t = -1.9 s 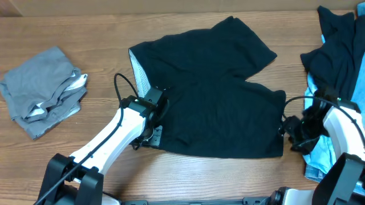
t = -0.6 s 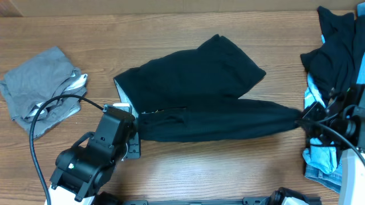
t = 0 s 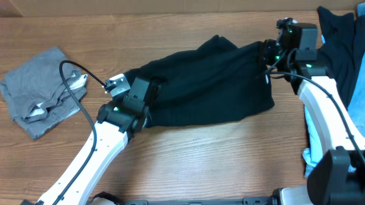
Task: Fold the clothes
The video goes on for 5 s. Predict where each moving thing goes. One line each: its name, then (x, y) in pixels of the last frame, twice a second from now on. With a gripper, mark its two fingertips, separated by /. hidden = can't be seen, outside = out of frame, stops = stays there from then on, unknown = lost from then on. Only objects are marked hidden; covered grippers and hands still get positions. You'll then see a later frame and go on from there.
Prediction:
black shorts: (204, 88) (196, 87) (196, 87) (199, 86) (198, 84) (189, 87) (184, 89) stops
robot's left gripper: (123, 105)/(124, 105) (110, 86)/(125, 76) (128, 111)/(137, 107) (130, 113)/(138, 110) (129, 111)/(133, 110) (129, 114)/(132, 113) (131, 114)/(135, 112) (112, 113)/(118, 109) stops
robot's right gripper: (259, 46)/(259, 46) (239, 38)/(257, 41) (248, 77)/(269, 79) (239, 78)/(240, 78) (263, 59)/(263, 59) (175, 87)/(178, 85) (174, 89)/(191, 80) (176, 100)/(190, 84) (177, 92)/(178, 91) (182, 122)/(187, 118) (181, 99)/(198, 88)

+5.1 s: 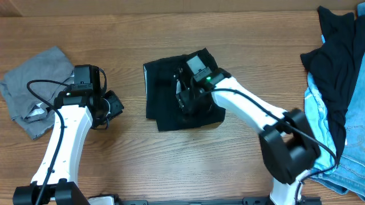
robot's right gripper: (181, 104)/(198, 95) (183, 96)/(184, 95) (169, 97)/(181, 90) (182, 96)/(182, 96) (169, 84)/(169, 84) (177, 81)/(178, 80) (178, 85)/(179, 85) (178, 87)/(181, 85) (177, 90)/(180, 88) (178, 86)/(178, 86) (179, 84)/(179, 84)

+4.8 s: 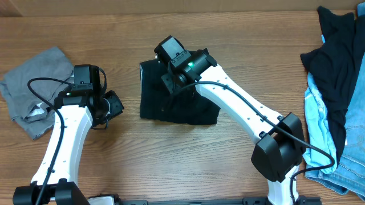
black shorts: (179, 89) (179, 89) (180, 92) (180, 92) (180, 92) (180, 92) (180, 92) (177, 94) stops
robot's left gripper: (112, 113)/(118, 109) (112, 114)/(118, 110) (112, 114)/(118, 110) (112, 114)/(118, 110) (112, 114)/(118, 110) (112, 114)/(118, 110) (112, 114)/(118, 110) (112, 113)/(118, 109) (112, 113)/(118, 109) (119, 62)/(123, 62) (172, 72)/(173, 72)
robot's right gripper: (178, 81)/(178, 81) (178, 85)/(178, 85) (177, 86)/(179, 84) (156, 86)/(171, 78) (171, 85)/(182, 80) (165, 76)/(176, 72) (174, 86)/(177, 85) (164, 67)/(164, 67) (141, 100)/(150, 95) (196, 47)/(213, 46) (191, 100)/(203, 102)

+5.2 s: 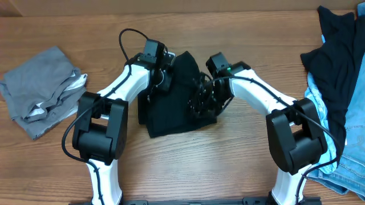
black shorts: (176, 96) (171, 116) (171, 116) (154, 104) (137, 93) (75, 71) (46, 69) (41, 77) (40, 85) (39, 88) (39, 88)
robot's left gripper: (165, 82)/(167, 82) (155, 122)/(155, 122) (127, 80)/(155, 82) (140, 100)/(160, 101) (115, 79)/(116, 79) (50, 63)/(50, 63) (5, 71)/(6, 71) (3, 80)/(4, 80) outside (47, 52)/(78, 42) (63, 76)/(100, 71)
robot's right gripper: (185, 112)/(196, 114) (200, 101)/(210, 103) (212, 74)/(228, 74) (214, 76)/(230, 76) (214, 78)/(231, 78) (215, 80)/(232, 81) (215, 81)/(232, 81) (215, 81)/(233, 81) (215, 82)/(233, 82) (220, 71)/(247, 73) (251, 61)/(282, 65)

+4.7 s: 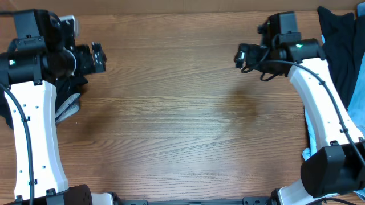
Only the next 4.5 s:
robot's left gripper: (73, 65)/(105, 60) (61, 109)/(102, 107) (81, 150)/(116, 147) (81, 151)/(116, 147) (81, 151)/(117, 147) (81, 151)/(117, 147) (80, 150)/(116, 147) (99, 123)/(129, 125) (101, 119)/(131, 122) (101, 119)/(131, 122)
robot's right gripper: (236, 60)/(263, 65) (261, 88)/(296, 86) (264, 122)/(298, 119) (268, 131)/(302, 127) (256, 114)/(287, 108) (250, 119)/(279, 113) stops

